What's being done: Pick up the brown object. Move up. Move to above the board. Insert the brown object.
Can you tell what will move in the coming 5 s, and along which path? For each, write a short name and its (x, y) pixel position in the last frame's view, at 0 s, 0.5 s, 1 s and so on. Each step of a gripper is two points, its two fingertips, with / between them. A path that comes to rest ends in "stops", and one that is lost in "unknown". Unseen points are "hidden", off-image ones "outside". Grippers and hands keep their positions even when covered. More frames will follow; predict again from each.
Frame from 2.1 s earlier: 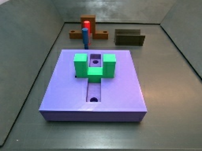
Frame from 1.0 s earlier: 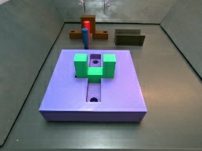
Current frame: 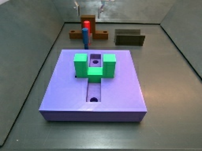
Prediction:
gripper: (98, 17)/(79, 16) (97, 19)/(78, 17) (97, 23)/(78, 21) (97, 25)/(79, 24) (92, 24)/(84, 24) (94, 23)/(86, 22) (94, 22)/(85, 22) (94, 15)/(85, 15) outside outside outside

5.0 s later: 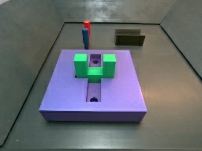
brown T-shaped block: hidden hidden (103, 0) (93, 3) (90, 10) (96, 23) (102, 33) (103, 39) (98, 48) (93, 56) (96, 61)
gripper: outside outside outside outside outside (90, 15)/(79, 10) (103, 24)/(95, 18) (101, 28)/(97, 21) (95, 37)/(95, 29) (89, 44)/(91, 36) (96, 53)/(97, 44)

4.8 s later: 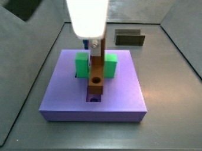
brown T-shaped block: (98, 60) (95, 62) (92, 64) (91, 64) (92, 65) (93, 68) (94, 69) (96, 69) (94, 69) (93, 69) (93, 70)
gripper: (95, 50)/(97, 41) (91, 55)/(93, 46) (88, 55)/(90, 46) (88, 56)/(90, 46) (89, 58)/(91, 49) (90, 59)/(92, 50) (91, 59)/(93, 50) (95, 60)/(96, 50) (84, 62)/(86, 52) (83, 62)/(85, 52) (85, 63)/(87, 53)

